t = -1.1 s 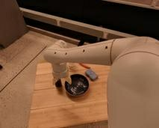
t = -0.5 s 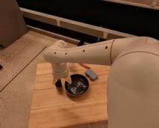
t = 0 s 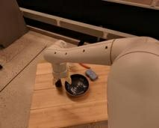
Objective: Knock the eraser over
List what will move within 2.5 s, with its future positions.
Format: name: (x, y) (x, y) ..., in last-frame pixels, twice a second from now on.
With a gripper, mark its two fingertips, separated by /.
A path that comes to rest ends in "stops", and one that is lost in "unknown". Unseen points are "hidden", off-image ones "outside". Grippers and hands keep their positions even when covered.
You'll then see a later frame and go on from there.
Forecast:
robot's right gripper: (55, 85)/(70, 83) (55, 85)/(70, 83) (55, 85)/(70, 83) (56, 94)/(71, 90) (58, 90)/(72, 86) (57, 81)/(70, 76)

